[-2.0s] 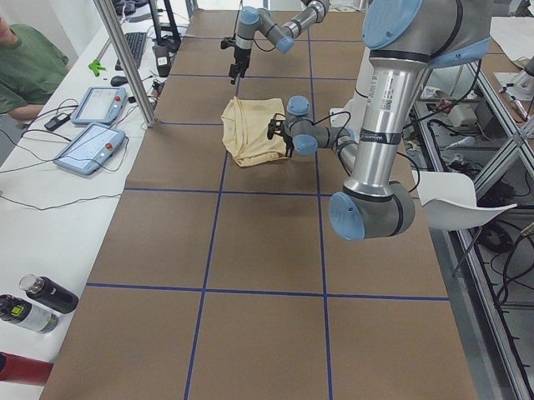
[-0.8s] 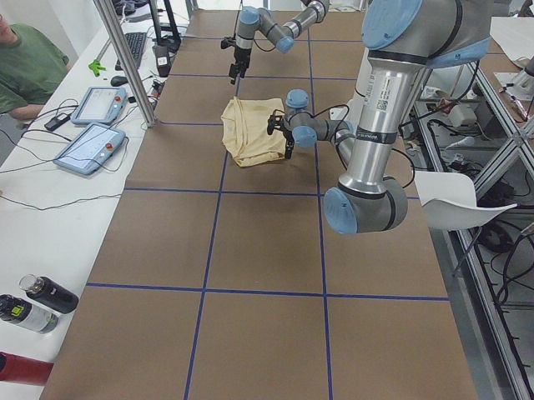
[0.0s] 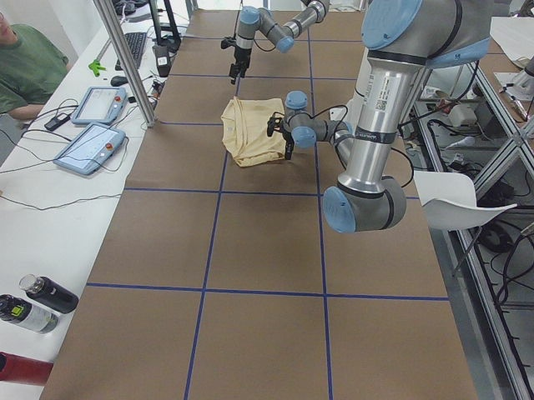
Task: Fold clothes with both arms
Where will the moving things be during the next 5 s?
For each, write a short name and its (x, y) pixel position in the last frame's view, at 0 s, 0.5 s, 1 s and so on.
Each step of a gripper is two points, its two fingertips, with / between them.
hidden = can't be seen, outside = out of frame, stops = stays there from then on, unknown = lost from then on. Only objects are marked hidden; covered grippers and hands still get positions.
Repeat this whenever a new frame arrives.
pale yellow shirt: (254, 132) (254, 132) (254, 132) (254, 132) (254, 132) (252, 133) (243, 140) (234, 145) (230, 146) (226, 148) (224, 148)
robot's left gripper: (287, 159)/(289, 149) (288, 158)/(290, 149) (288, 155)/(289, 151) (287, 154)/(287, 153) (285, 153)/(285, 153) (280, 160)/(280, 160) (246, 177)/(246, 177) (197, 171)/(197, 171) (175, 163)/(176, 163) (186, 166)/(197, 155) (191, 164)/(204, 151)
robot's right gripper: (233, 84)/(242, 78) (233, 84)/(242, 78) (233, 84)/(242, 78) (233, 84)/(242, 78) (233, 84)/(242, 78) (234, 84)/(242, 78) (234, 85)/(242, 79) (234, 85)/(243, 79) (235, 87)/(243, 81) (236, 96)/(244, 90) (232, 117)/(241, 110)

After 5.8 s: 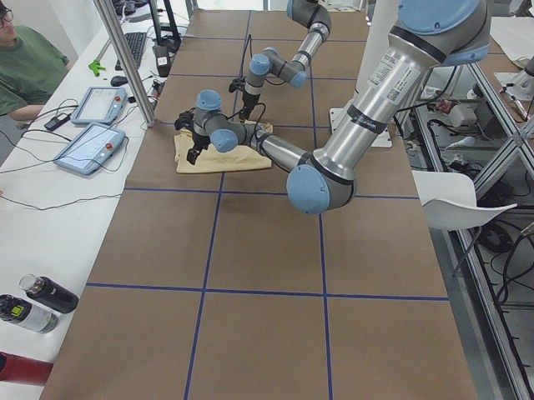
pale yellow shirt: (224, 148) (225, 146) (227, 144) (241, 136) (244, 133) stops
robot's right gripper: (242, 123)/(246, 119) (244, 122)/(245, 121) (249, 116)/(249, 116) (267, 106)/(267, 106) (261, 108)/(265, 103) (245, 114)/(252, 104) (236, 119)/(243, 106) (232, 120)/(237, 106) (230, 121)/(235, 108) stops

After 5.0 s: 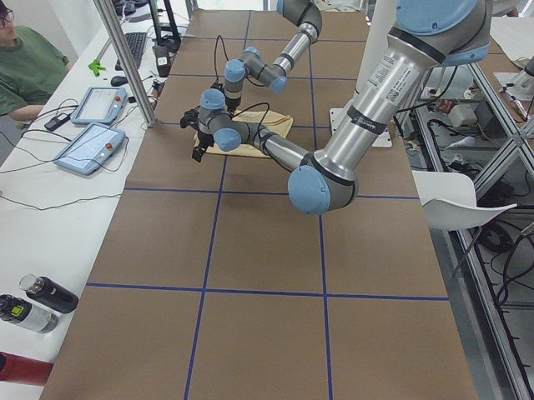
robot's left gripper: (199, 161)/(211, 147) (199, 161)/(211, 147) (199, 161)/(211, 147) (199, 161)/(211, 148) (199, 161)/(211, 147) (199, 161)/(211, 147) (199, 161)/(211, 147) (199, 161)/(211, 147) (199, 161)/(211, 147) (199, 160)/(211, 147) (212, 157)/(223, 142)
robot's right gripper: (229, 124)/(234, 110) (230, 124)/(234, 111) (232, 123)/(235, 108) (235, 114)/(236, 99) (237, 105)/(238, 90) (238, 103)/(240, 89) (253, 119)/(257, 106) (262, 124)/(265, 111) (265, 121)/(269, 107) (275, 107)/(276, 93) (275, 101)/(277, 89)

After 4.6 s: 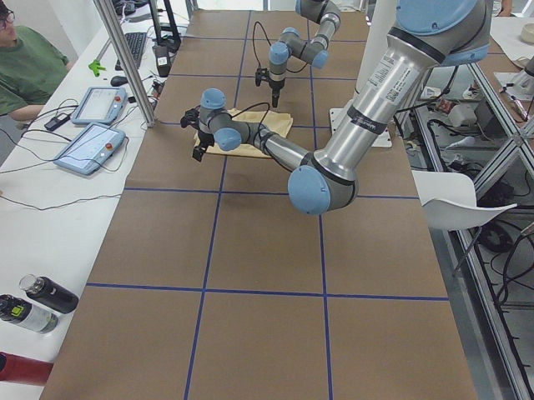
robot's left gripper: (199, 160)/(211, 146) (219, 156)/(229, 141) (257, 153)/(262, 136) (274, 158)/(276, 142) (278, 156)/(278, 150) (278, 158)/(279, 151) (278, 159)/(279, 151) (279, 158)/(279, 151) (280, 157)/(280, 150) stops
robot's right gripper: (276, 105)/(277, 91) (274, 101)/(277, 90) (271, 99)/(276, 91) (269, 98)/(276, 91) (270, 98)/(276, 92) (271, 99)/(277, 92) (271, 100)/(277, 93) (272, 100)/(278, 93) (272, 100)/(278, 93) (273, 102)/(279, 95) (275, 106)/(283, 101)

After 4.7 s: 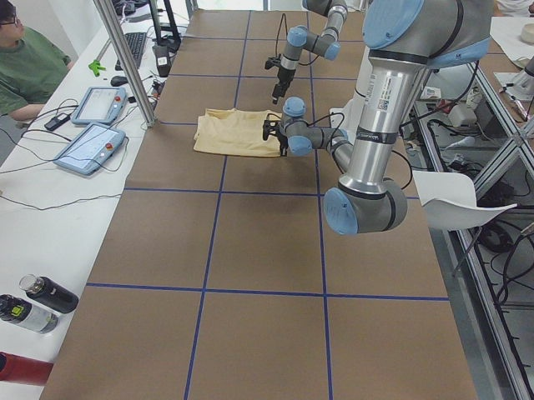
pale yellow shirt: (244, 132) (244, 132) (244, 132) (244, 132) (244, 132) (245, 132) (246, 131) (247, 129) (266, 125) (281, 123) (280, 127)
robot's left gripper: (281, 154)/(281, 153) (281, 154)/(282, 153) (282, 154)/(282, 153) (282, 154)/(282, 153) (282, 154)/(282, 153) (282, 153)/(282, 153) (282, 152)/(282, 152) (286, 144)/(286, 144) (310, 117)/(310, 116) (321, 107)/(321, 107) (300, 125)/(300, 125)
robot's right gripper: (274, 104)/(281, 97) (275, 109)/(284, 104) (273, 116)/(282, 112) (277, 118)/(284, 115) (279, 119)/(283, 116) (280, 119)/(282, 118) (281, 118)/(281, 118) (281, 114)/(281, 114) (300, 89)/(300, 89) (308, 79)/(309, 79) (286, 95)/(286, 94)

